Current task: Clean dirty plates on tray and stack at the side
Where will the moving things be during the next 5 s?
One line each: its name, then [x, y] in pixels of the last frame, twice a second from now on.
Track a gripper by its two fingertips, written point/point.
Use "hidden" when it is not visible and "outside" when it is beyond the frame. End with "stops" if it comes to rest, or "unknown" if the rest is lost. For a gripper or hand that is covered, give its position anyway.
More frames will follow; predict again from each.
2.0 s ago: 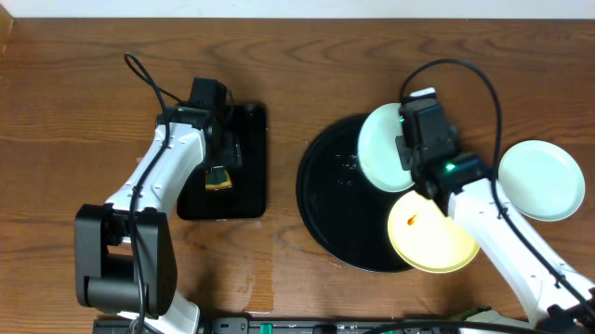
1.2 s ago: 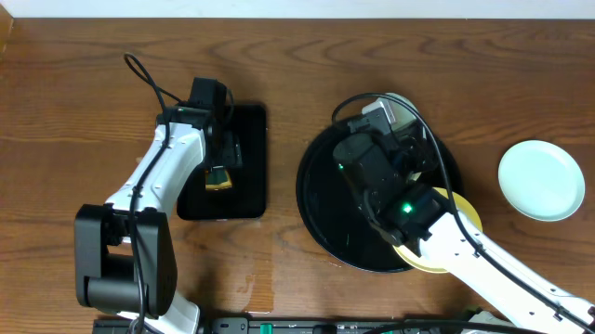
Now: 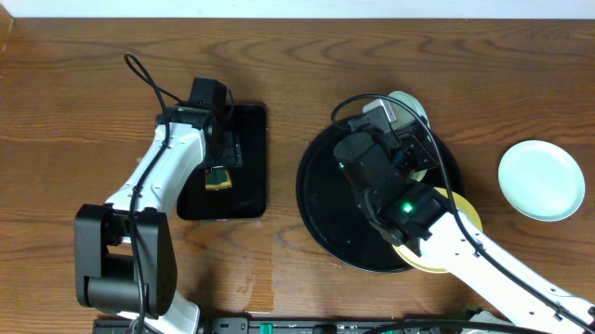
pale green plate: [405, 137] [405, 137] [405, 137] [405, 137] hidden hidden hidden [470, 133] [470, 135] [469, 131] [506, 155]
yellow plate: [435, 230] [435, 230] [435, 230] [435, 230] [435, 230] [431, 232] [423, 234] [417, 237] stops
robot's right gripper: [422, 121]/[422, 121] [422, 121]/[422, 121] [422, 121]/[422, 121] [422, 121]/[422, 121] [425, 126]/[425, 126] [488, 129]/[488, 129] [546, 160]/[547, 160] [501, 163]/[515, 178] [483, 167]/[488, 176] [489, 161]/[489, 161] [539, 192]/[539, 192]

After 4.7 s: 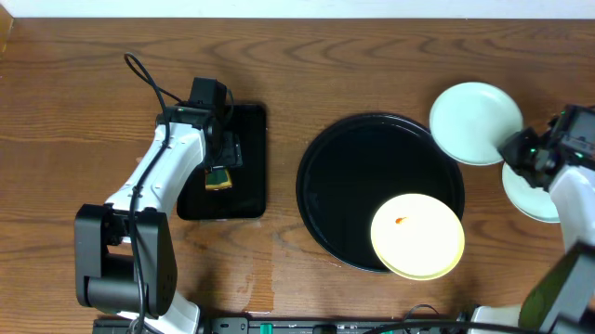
pale green plate: [476, 123] [526, 176] [549, 186] [546, 181] stops
yellow plate: [417, 237] [417, 237] [417, 237] [417, 237] [417, 237] [417, 237] [417, 224] [416, 185] [397, 179] [386, 182] [384, 184]
robot's right gripper: [509, 151]/[509, 151] [562, 209]/[562, 209] [583, 205]/[589, 217] [526, 183]/[536, 199] [448, 198]/[465, 208] [447, 236]/[472, 251] [451, 255]/[451, 255] [466, 191]/[466, 191] [431, 165]/[431, 165] [428, 179]/[428, 179] [420, 178]/[434, 178]

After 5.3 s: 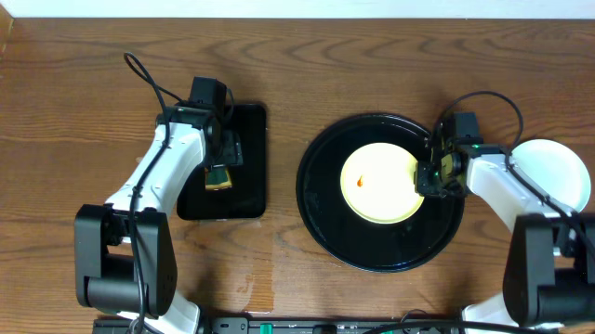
green and yellow sponge: [218, 176] [218, 176] [218, 176] [218, 178] [220, 180] [223, 183] [232, 172] [234, 181] [236, 164] [276, 154] [343, 150]
robot's left gripper: [195, 161]/[231, 158] [204, 166]/[226, 161] [213, 169]/[216, 168] [205, 170]/[226, 166] [210, 176]/[228, 175] [222, 182]/[224, 182] [218, 170]/[239, 168] [228, 175]/[241, 174] [234, 178]/[236, 178] [268, 135]/[270, 135] [345, 143]/[347, 143]
robot's right gripper: [419, 186]/[427, 187] [418, 167]/[438, 170] [423, 166]/[443, 169] [423, 167]/[443, 169] [423, 167]/[443, 169] [423, 167]/[443, 169] [423, 167]/[443, 169] [423, 167]/[443, 169] [425, 164]/[441, 166] [417, 178]/[432, 179] [420, 182]/[420, 182]

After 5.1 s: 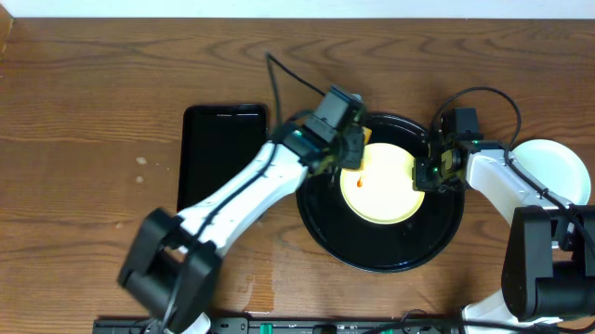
yellow plate: [383, 183] [383, 183] [380, 182] [378, 182] [374, 182] [376, 183] [378, 185] [378, 185] [379, 183] [388, 173] [404, 170]
green and yellow sponge: [356, 149] [380, 180] [372, 182] [365, 175] [341, 142] [296, 139] [248, 156] [220, 182] [220, 188] stops
robot's left gripper: [352, 148]/[354, 148] [381, 181]/[383, 181] [370, 185]/[372, 185] [344, 170]/[346, 170] [324, 156]/[326, 156] [317, 148]/[319, 148] [221, 146]/[223, 145] [209, 174]/[216, 172] [197, 177]/[231, 169] stops
robot's right gripper: [420, 181]/[420, 181] [420, 182]/[420, 182] [418, 182]/[418, 182] [417, 183]/[417, 183] [412, 185]/[412, 185] [416, 184]/[416, 184] [429, 174]/[429, 174] [417, 183]/[432, 184] [414, 185]/[414, 185] [431, 162]/[431, 162] [421, 151]/[421, 151]

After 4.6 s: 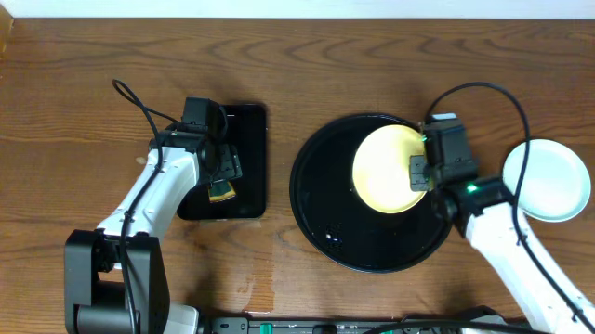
yellow plate: [391, 169] [407, 170] [430, 178] [420, 185] [416, 180] [412, 169] [392, 165] [390, 158] [400, 155] stops
robot's right gripper: [432, 158]/[432, 158] [420, 149]/[420, 149] [426, 142]/[426, 142] [458, 168]/[479, 175] [447, 194]/[458, 199] [458, 179]/[458, 179] [438, 160]/[438, 160] [424, 153]/[424, 153] [430, 152]/[430, 152] stops

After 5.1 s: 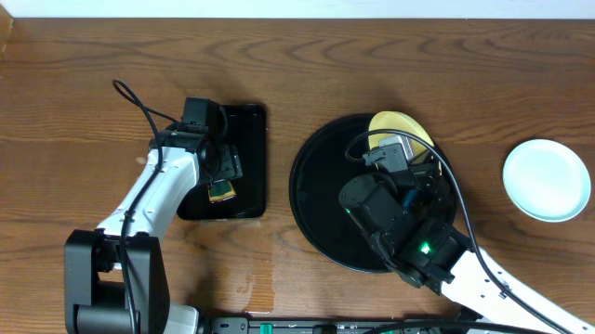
yellow plate: [404, 154] [403, 153] [401, 153] [400, 152] [462, 150] [534, 170] [547, 178] stops
robot's right gripper: [433, 151]/[433, 151] [433, 151]/[433, 151] [433, 151]/[433, 151] [436, 148]/[436, 148] [538, 164]/[538, 164] [584, 207]/[584, 207] [562, 160]/[574, 184] [448, 168]/[487, 175] [437, 190]/[479, 191] [422, 227]/[475, 197] [412, 209]/[461, 185]

